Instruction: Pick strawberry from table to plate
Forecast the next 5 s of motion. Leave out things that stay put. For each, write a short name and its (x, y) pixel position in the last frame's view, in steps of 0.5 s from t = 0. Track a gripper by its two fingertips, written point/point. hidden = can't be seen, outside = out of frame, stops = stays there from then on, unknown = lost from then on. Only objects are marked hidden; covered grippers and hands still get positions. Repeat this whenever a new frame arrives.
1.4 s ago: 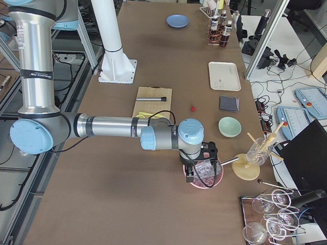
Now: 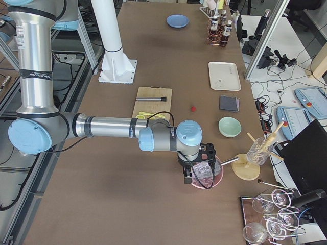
blue plate: (177, 21) (177, 21) (177, 21) (177, 21) (177, 21) (177, 21) (177, 21) (176, 21) (180, 22) (187, 23) (189, 39)
right gripper: (188, 183)/(188, 179) (191, 181)/(191, 177) (195, 179)/(194, 175) (198, 174)/(197, 170) (200, 165)/(199, 161) (202, 156)/(201, 152) (203, 150)/(202, 146) stops
left gripper: outside outside outside outside outside outside (178, 17)/(178, 15) (178, 17)/(178, 16) (182, 18)/(182, 17) (188, 18)/(188, 17) (189, 32)/(189, 31)

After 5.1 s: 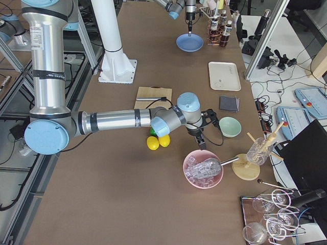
blue plate: (190, 42) (187, 53) (185, 63) (182, 71) stops
right gripper: (203, 150)/(202, 146) (203, 150)/(202, 146) (203, 150)/(202, 146) (203, 148)/(202, 144) (201, 137)/(201, 134) (199, 127)/(199, 123) (197, 119)/(197, 115) (195, 115)/(195, 111) (195, 114)/(195, 110) stops
left gripper: (190, 36)/(190, 35) (187, 46)/(187, 44) (185, 56)/(185, 54) (183, 61)/(183, 60) (187, 46)/(187, 45) (191, 31)/(191, 29) outside outside outside outside outside

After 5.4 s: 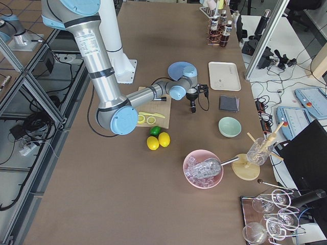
right gripper: (193, 112)/(193, 109) (195, 104)/(195, 102) (193, 96)/(193, 94) (189, 87)/(190, 85) (186, 79)/(186, 77) (186, 76)/(186, 73) (191, 79)/(191, 77) (196, 83)/(196, 80) (200, 97)/(200, 93) (202, 131)/(202, 127) (203, 163)/(202, 159)

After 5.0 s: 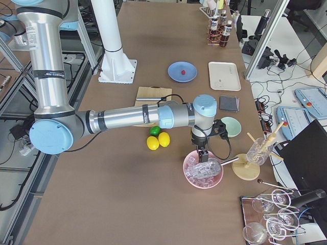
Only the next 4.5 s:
right gripper: (204, 162)/(203, 158) (190, 177)/(190, 173) (180, 188)/(180, 183) stops

